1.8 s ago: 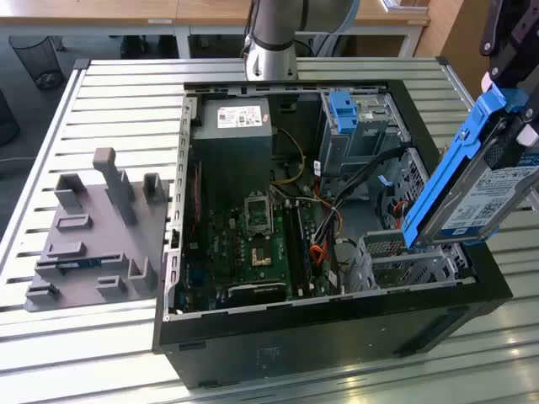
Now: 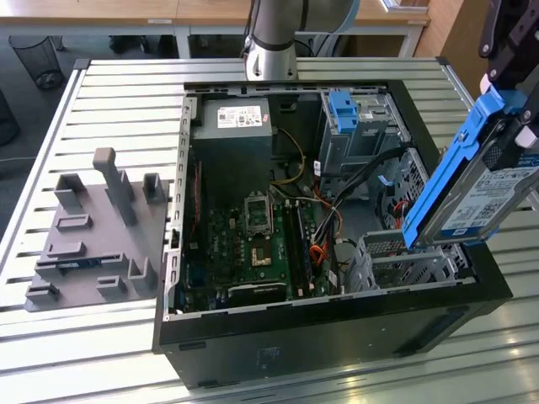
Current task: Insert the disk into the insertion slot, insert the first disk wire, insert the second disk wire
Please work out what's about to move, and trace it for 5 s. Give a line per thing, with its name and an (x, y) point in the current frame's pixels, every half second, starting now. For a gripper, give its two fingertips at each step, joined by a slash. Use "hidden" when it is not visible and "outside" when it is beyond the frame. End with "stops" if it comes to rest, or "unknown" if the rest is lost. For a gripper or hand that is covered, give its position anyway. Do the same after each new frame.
hard disk in blue caddy: (490, 172) (490, 172) (489, 173) (488, 173) (485, 174) (481, 175) (477, 175) (472, 176) (466, 177) (461, 177) (455, 178)
black two-finger gripper: (498, 166)/(493, 145) (497, 167)/(492, 146) (496, 168)/(491, 147) (494, 169)/(488, 148) (489, 170)/(484, 149) (485, 171)/(480, 150) (480, 171)/(475, 150) (475, 172)/(470, 151) (468, 172)/(463, 151) (460, 173)/(456, 152) (453, 173)/(448, 153)

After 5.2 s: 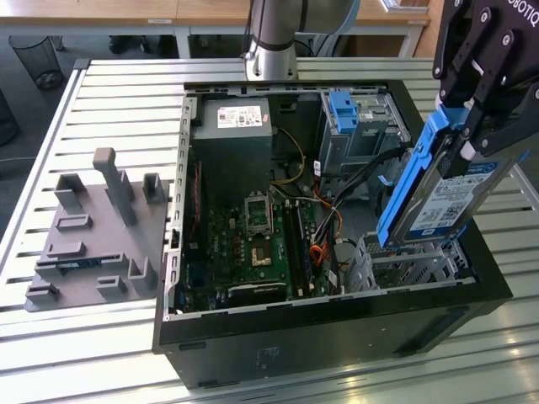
hard disk in blue caddy: (453, 178) (450, 180) (447, 183) (444, 185) (442, 187) (440, 189) (438, 190) (437, 192) (436, 193) stops
black two-finger gripper: (450, 173)/(446, 153) (446, 175)/(441, 155) (442, 178)/(438, 158) (439, 180)/(435, 160) (437, 182)/(432, 162) (435, 184)/(430, 163) (433, 185)/(429, 165) (431, 187)/(428, 167) (430, 189)/(427, 169) (428, 191)/(425, 170) (427, 192)/(424, 173)

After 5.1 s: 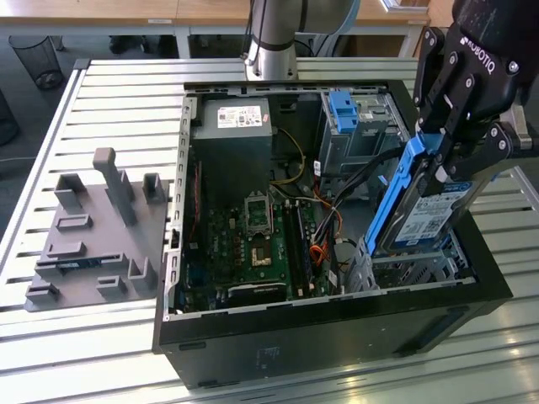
hard disk in blue caddy: (434, 197) (432, 200) (430, 202) (429, 206) (427, 208) (425, 210) (424, 212) (423, 214) (422, 216) stops
black two-finger gripper: (427, 193)/(424, 173) (425, 195)/(422, 176) (424, 198)/(420, 179) (422, 202)/(418, 183) (420, 204)/(417, 186) (419, 207)/(415, 189) (417, 209)/(414, 190) (416, 210)/(413, 192) (415, 212)/(412, 194) stops

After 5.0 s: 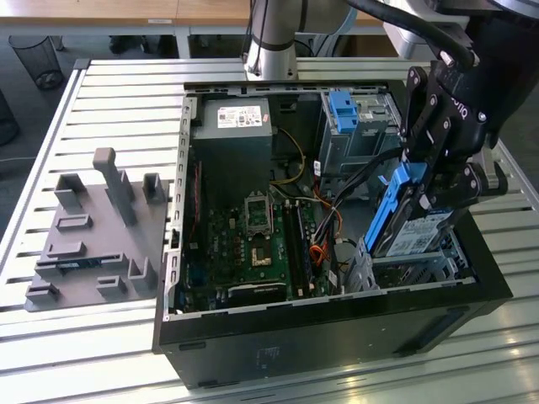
hard disk in blue caddy: (419, 219) (418, 221) (417, 223) (416, 225) (415, 227) (413, 229) (412, 231) (411, 233) (410, 235) stops
black two-finger gripper: (414, 215)/(410, 198) (413, 217)/(410, 200) (412, 219)/(408, 202) (410, 221)/(407, 205) (409, 224)/(406, 207) (407, 227)/(404, 210) (406, 229)/(403, 213) (405, 231)/(402, 215) (404, 233)/(401, 216) stops

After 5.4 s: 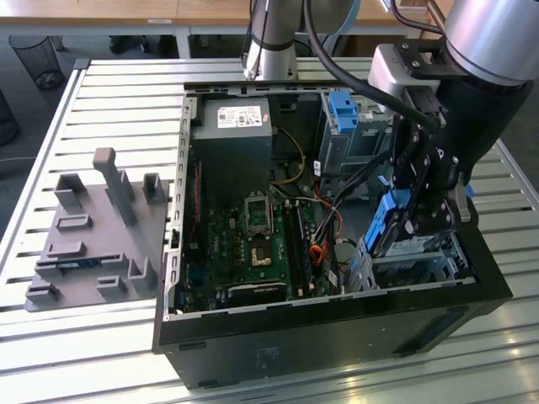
hard disk in blue caddy: (407, 238) (406, 240) (404, 242) (403, 244) (402, 246) (398, 252) (394, 258) (390, 264) (386, 270) stops
black two-finger gripper: (401, 238)/(398, 221) (400, 240)/(397, 223) (399, 242)/(396, 225) (398, 244)/(395, 227) stops

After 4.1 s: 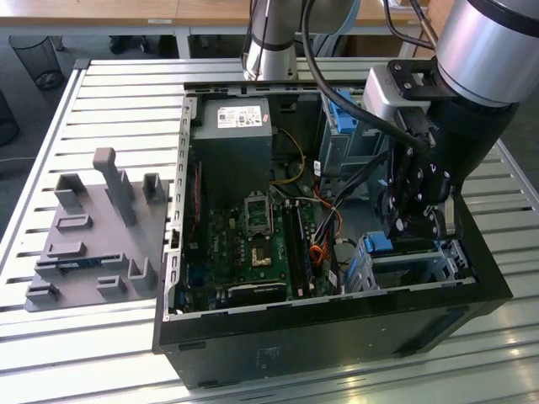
black two-finger gripper: (398, 250)/(392, 220) (398, 249)/(392, 219) (398, 248)/(392, 218) (400, 246)/(394, 216) (402, 244)/(396, 215) (405, 242)/(399, 214) (407, 241)/(401, 213) (410, 239)/(404, 212) (411, 236)/(406, 211) (412, 233)/(407, 209) (414, 230)/(409, 207)

